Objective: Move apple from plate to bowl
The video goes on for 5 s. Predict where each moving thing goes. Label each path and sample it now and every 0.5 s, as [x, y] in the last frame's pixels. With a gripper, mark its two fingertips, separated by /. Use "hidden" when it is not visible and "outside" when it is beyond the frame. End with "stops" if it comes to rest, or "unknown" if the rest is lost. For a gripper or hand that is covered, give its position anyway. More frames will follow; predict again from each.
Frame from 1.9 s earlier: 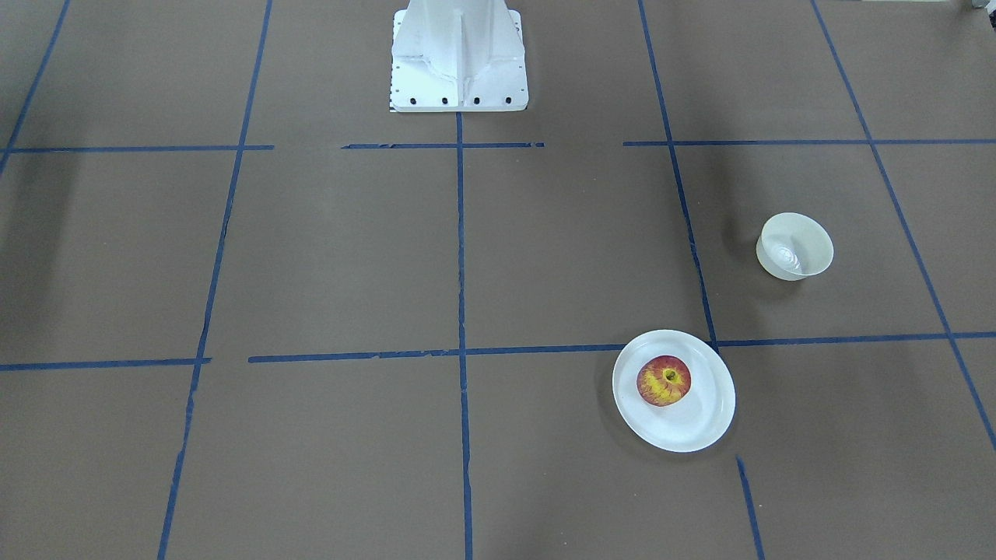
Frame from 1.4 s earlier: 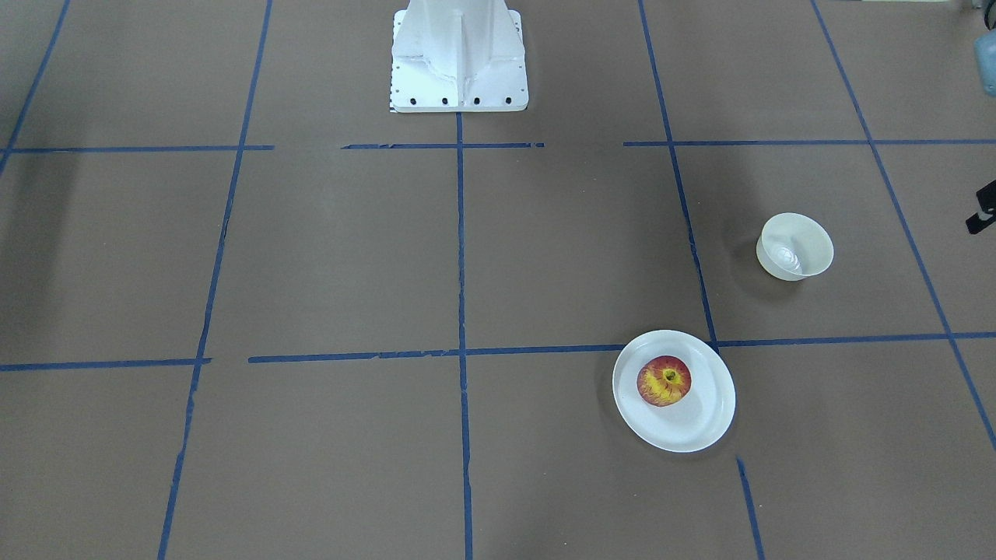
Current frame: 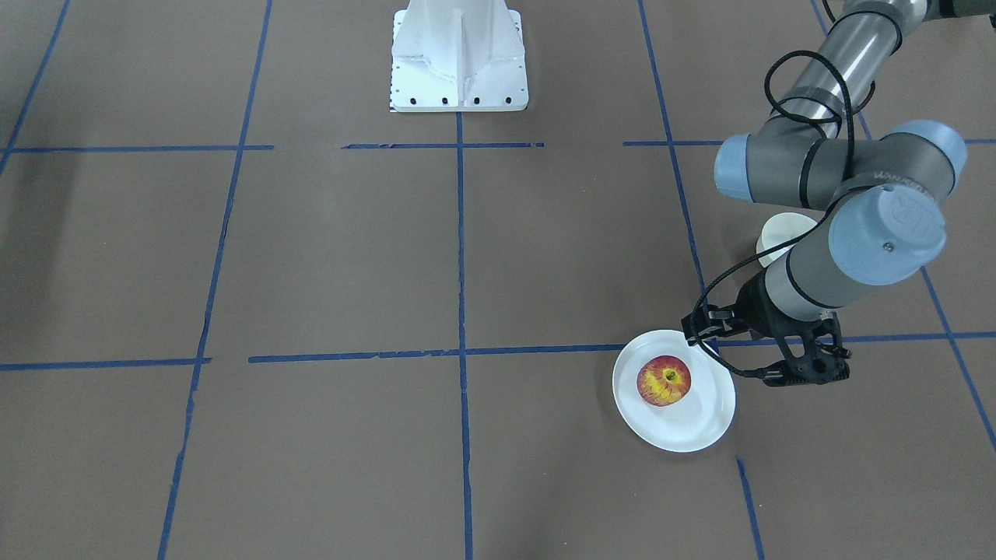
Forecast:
red and yellow apple: [663, 381] [663, 381] [663, 381] [663, 381] [704, 343] [759, 293] [814, 243] [816, 230] [803, 228] [796, 236] [791, 241]
robot's left gripper: [749, 336]/[690, 339] [708, 369]/[653, 375] [690, 373]/[636, 379] [684, 378]/[631, 382] [686, 384]/[645, 387] [740, 332]/[698, 334] [818, 247]/[778, 248] [835, 230]/[799, 231] [811, 231]/[777, 232] [805, 237]/[770, 238] [811, 235]/[765, 236]

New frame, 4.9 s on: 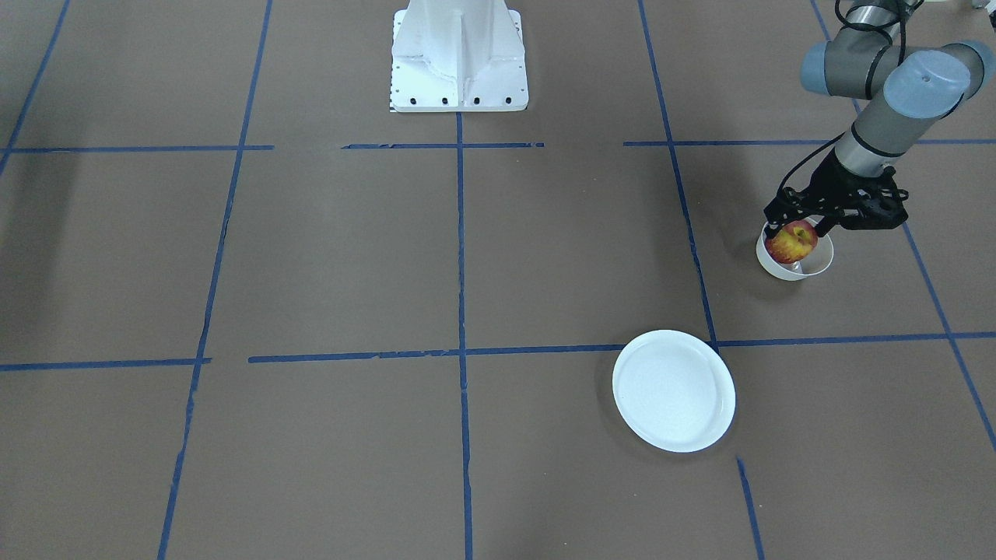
robot's left gripper: [812, 236]/[766, 237] [822, 230]/[774, 227] [882, 216]/[824, 208] [990, 211]/[921, 199] outside outside outside stops

